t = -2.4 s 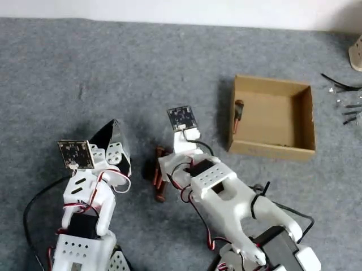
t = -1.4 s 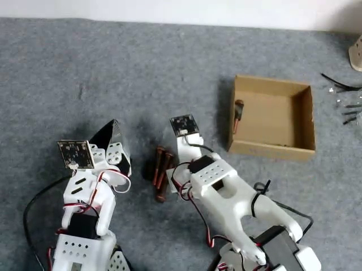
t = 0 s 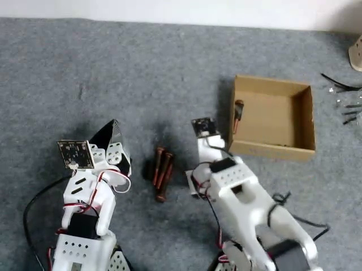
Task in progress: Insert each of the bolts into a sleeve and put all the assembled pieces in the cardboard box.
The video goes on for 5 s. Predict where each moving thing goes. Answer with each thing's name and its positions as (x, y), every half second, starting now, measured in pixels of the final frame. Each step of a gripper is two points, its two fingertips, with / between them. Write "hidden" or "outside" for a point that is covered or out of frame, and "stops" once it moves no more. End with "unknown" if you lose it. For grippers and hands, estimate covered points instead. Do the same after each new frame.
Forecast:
black sleeve: (199, 191) (202, 185) (206, 179) (207, 178) (213, 180) hidden hidden hidden hidden hidden hidden
left gripper: (114, 120)/(117, 120) (114, 120)/(117, 120) (114, 120)/(117, 120) (114, 120)/(117, 120) (114, 120)/(117, 120) (130, 129)/(135, 129) (143, 142)/(151, 142) (149, 156)/(159, 158) (150, 164)/(161, 166) (150, 166)/(160, 168) (150, 167)/(160, 169)
right gripper: (194, 188)/(205, 185) (197, 183)/(208, 180) (200, 178)/(212, 176) (201, 177)/(213, 175) (208, 178)/(219, 176) (216, 174)/(227, 173) (217, 173)/(229, 171) stops

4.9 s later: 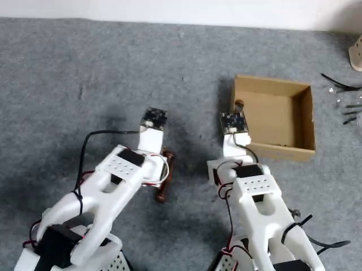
copper bolt: (164, 171) (170, 171) (176, 172) (177, 172) (176, 172) (169, 173) (163, 174) (158, 174) (158, 174) (158, 174) (151, 173)
copper bolt: (159, 165) (163, 166) (166, 166) hidden hidden hidden hidden (161, 161) stops
copper bolt: (165, 183) (173, 185) (179, 186) stops
left gripper: (150, 167)/(160, 169) (152, 166)/(162, 169) (157, 166)/(167, 169) (169, 171)/(179, 174) (170, 171)/(177, 173) (164, 168)/(171, 171) (158, 166)/(165, 168) (154, 161)/(160, 163) (153, 156)/(169, 161) (151, 164)/(168, 168) (145, 166)/(157, 168)

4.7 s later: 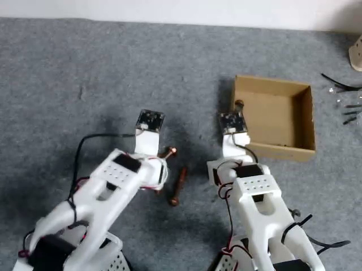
copper bolt: (158, 174) (147, 171) (136, 168) (137, 152) (138, 143) (138, 141) (137, 136) (137, 118) (155, 123) (164, 126) (166, 126)
black sleeve: hidden hidden hidden hidden hidden hidden (209, 149) (177, 155) stops
left gripper: (150, 168)/(164, 171) (141, 165)/(152, 167) (132, 161)/(139, 162) (134, 149)/(142, 149) (135, 139)/(143, 140) (135, 138)/(143, 138) (134, 133)/(142, 133) (132, 115)/(140, 115) (150, 120)/(158, 122) (159, 124)/(166, 126) (160, 124)/(168, 126)
right gripper: (217, 171)/(228, 169) (217, 171)/(228, 169) (217, 171)/(228, 169) (217, 171)/(228, 169) (216, 170)/(227, 168) (213, 156)/(224, 155) (202, 145)/(213, 142) (169, 150)/(180, 145) stops

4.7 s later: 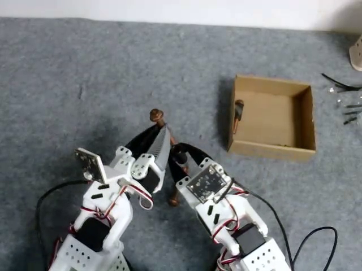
copper bolt: (165, 127) (167, 126) (169, 133) (175, 145) (179, 152) (186, 153) (207, 144) (222, 132) (236, 121) (249, 110) hidden
black sleeve: (180, 156) (180, 156) (181, 155) (182, 155) (183, 156) (187, 154) (206, 144) (222, 132) (235, 121) (249, 110) hidden
left gripper: (159, 124)/(166, 126) (161, 124)/(169, 126) (163, 131)/(171, 132) (169, 141)/(176, 143) (174, 147)/(182, 149) (167, 146)/(198, 156) (138, 133)/(169, 128) (128, 128)/(150, 122) (124, 127)/(137, 124) (120, 126)/(124, 126) (120, 126)/(124, 126)
right gripper: (171, 151)/(182, 145) (172, 151)/(182, 145) (173, 150)/(183, 144) (173, 150)/(184, 144) (174, 150)/(184, 144) (180, 149)/(192, 142) (198, 140)/(212, 134) (213, 128)/(227, 125) (225, 117)/(239, 115) (238, 105)/(252, 106) (249, 111)/(262, 116)

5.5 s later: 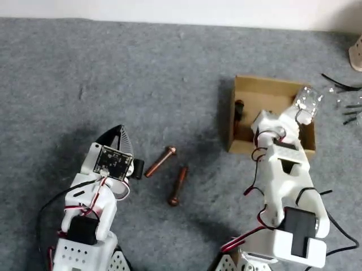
left gripper: (120, 126)/(124, 126) (120, 126)/(124, 126) (120, 126)/(124, 126) (94, 121)/(98, 121) (88, 120)/(91, 120) (88, 120)/(91, 120) (83, 119)/(87, 119) (75, 117)/(78, 117) stops
right gripper: (261, 123)/(274, 130) (248, 121)/(269, 130) (201, 137)/(225, 134) (183, 156)/(207, 149) (163, 162)/(186, 158) (151, 167)/(172, 163) (138, 171)/(159, 166) (130, 170)/(150, 165) (129, 170)/(148, 166) (130, 170)/(147, 167) (130, 169)/(145, 167)

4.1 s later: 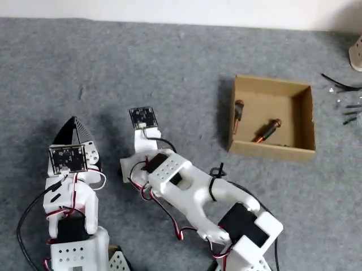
left gripper: (73, 117)/(76, 117) (73, 117)/(76, 117) (73, 117)/(76, 117) (73, 117)/(76, 117) (73, 117)/(76, 117) (73, 117)/(76, 117) (81, 117)/(84, 117) (109, 123)/(112, 124) (139, 139)/(146, 142) (150, 153)/(163, 159) (157, 163)/(168, 170)
right gripper: (129, 170)/(148, 167) (130, 170)/(147, 167) (130, 169)/(145, 167) (131, 169)/(143, 167) (136, 167)/(148, 165) (146, 162)/(158, 160) (168, 153)/(179, 151) (189, 147)/(200, 145) (199, 145)/(211, 143) (204, 146)/(216, 143) (205, 146)/(216, 143)

